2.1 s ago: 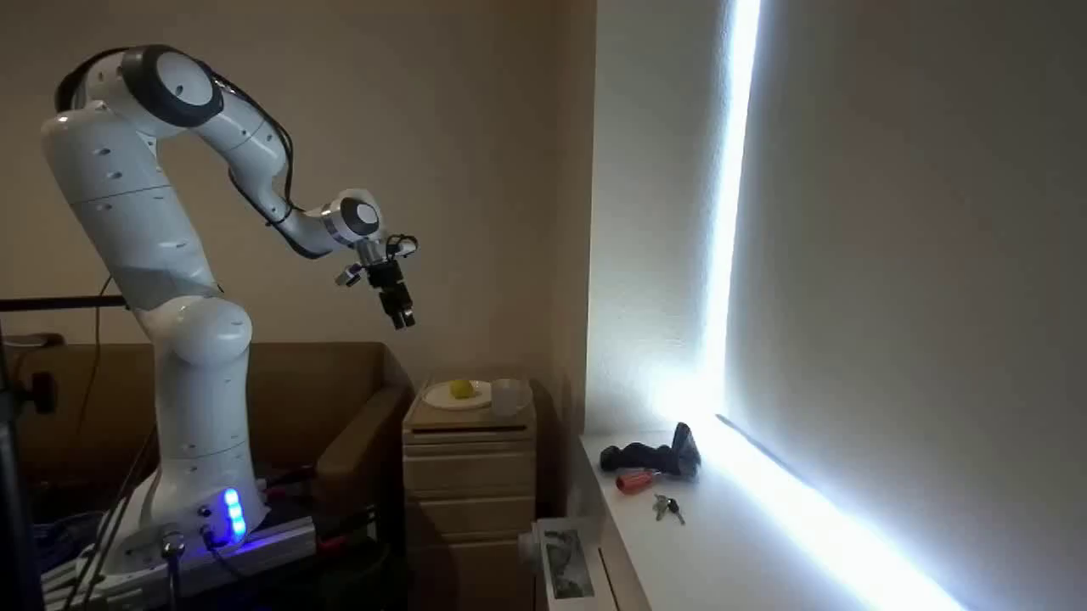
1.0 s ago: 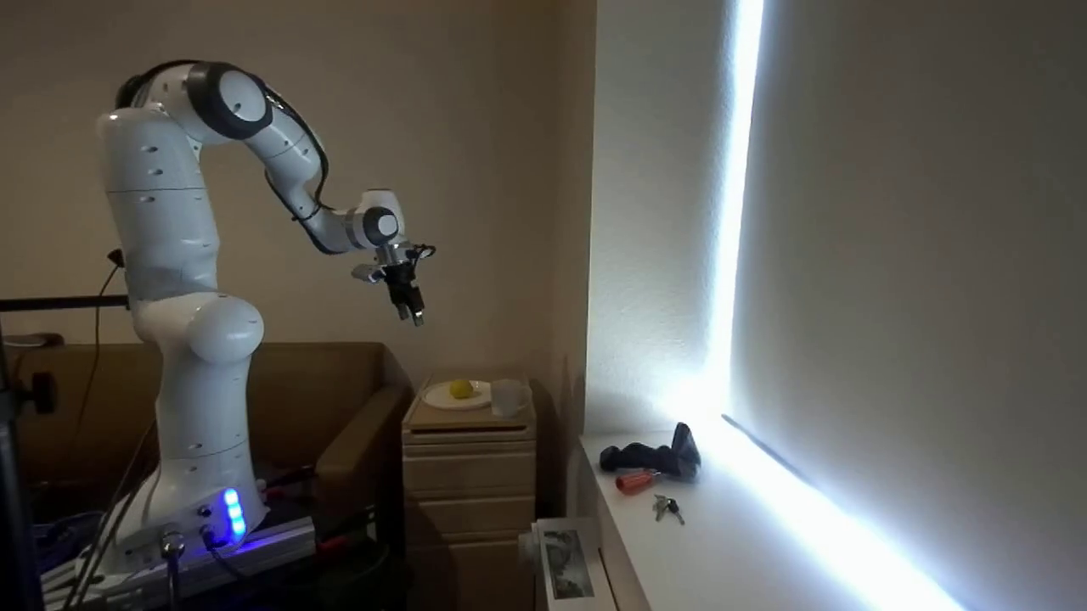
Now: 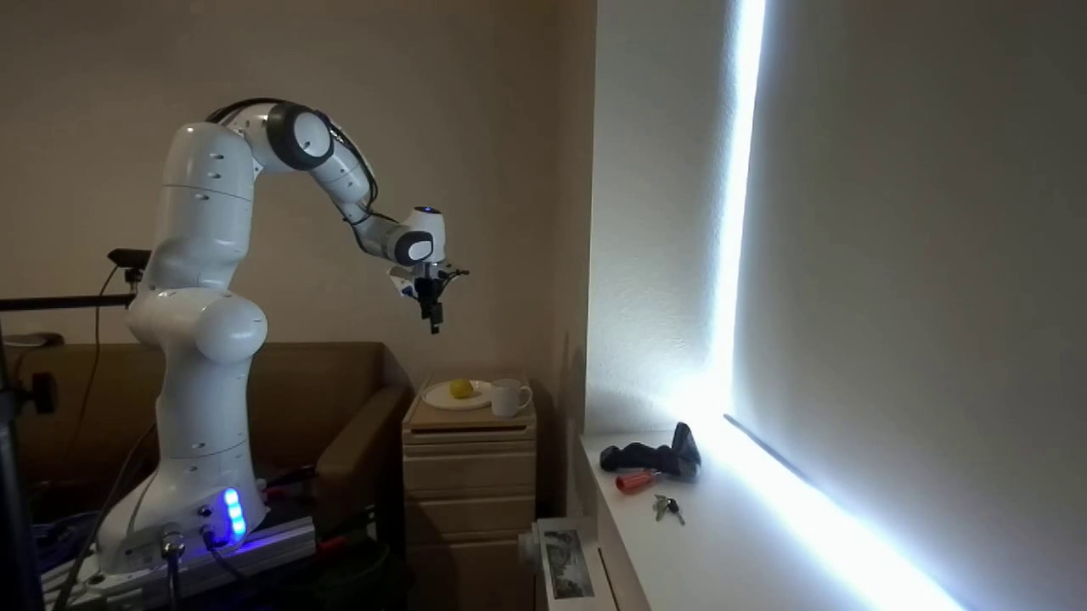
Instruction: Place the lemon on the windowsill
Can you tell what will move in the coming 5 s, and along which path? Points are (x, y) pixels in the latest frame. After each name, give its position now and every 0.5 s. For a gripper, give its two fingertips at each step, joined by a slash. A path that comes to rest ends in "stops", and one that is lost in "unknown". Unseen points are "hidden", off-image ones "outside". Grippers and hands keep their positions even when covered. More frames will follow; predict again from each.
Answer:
gripper: (436, 333)/(427, 319) (445, 345)/(436, 332) (448, 349)/(439, 336) (461, 369)/(453, 356) (458, 373)/(450, 361) (473, 389)/(462, 381) (473, 377)/(461, 369) (471, 377)/(460, 369) (469, 383)/(457, 376) stops

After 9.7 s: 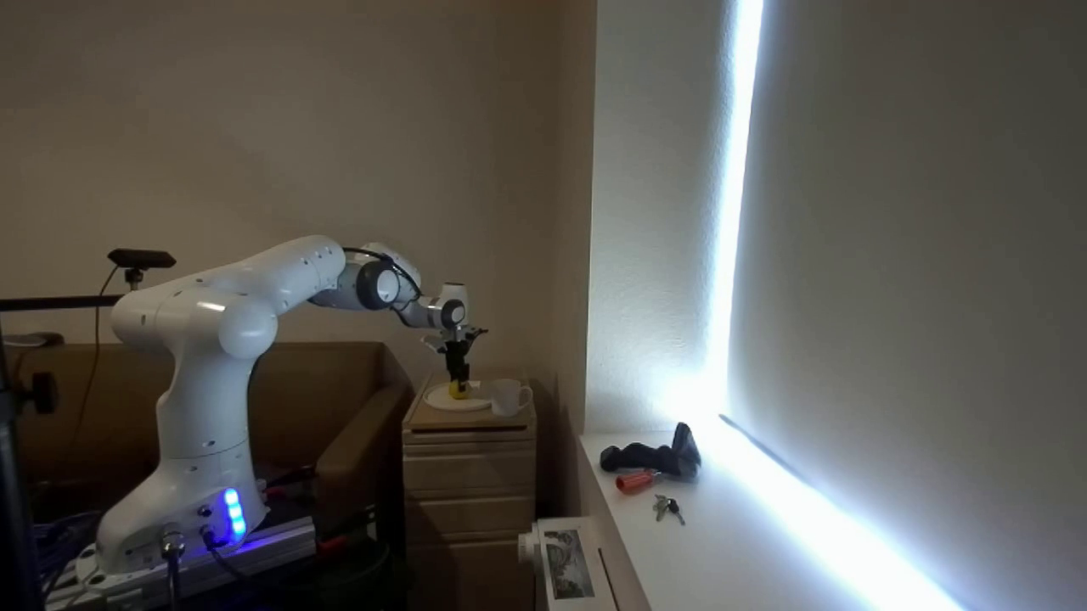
yellow lemon: (459, 389) (453, 375) (446, 346) (442, 328) (441, 317) (458, 309) (478, 309) (475, 332) (485, 344) (535, 329) (563, 309)
gripper: (463, 391)/(455, 385) (459, 375)/(451, 369) (451, 347)/(444, 343) (440, 327)/(440, 320) (436, 322)/(439, 312) (455, 312)/(462, 302) (476, 308)/(489, 295) (463, 346)/(484, 335) (463, 350)/(486, 339) (519, 335)/(544, 328) (553, 302)/(579, 297)

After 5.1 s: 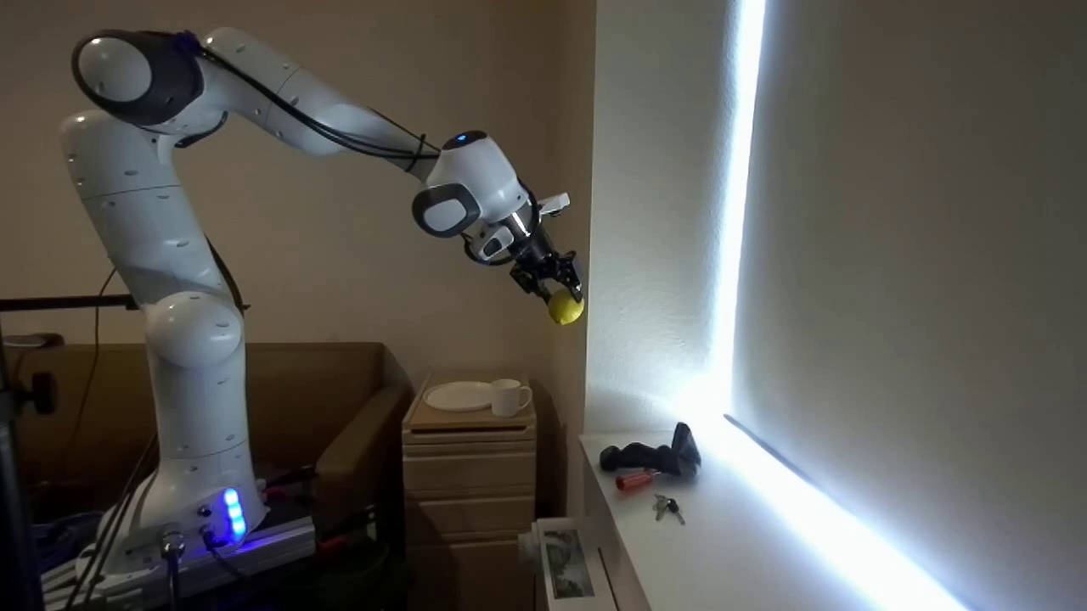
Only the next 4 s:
yellow lemon: (566, 305) (629, 316) (669, 390) (675, 427) (679, 464) (678, 498) (676, 515) stops
gripper: (554, 303)/(579, 298) (621, 304)/(647, 306) (664, 378)/(683, 393) (668, 390)/(682, 407) (683, 448)/(690, 472) (676, 487)/(680, 513) (678, 502)/(681, 530) stops

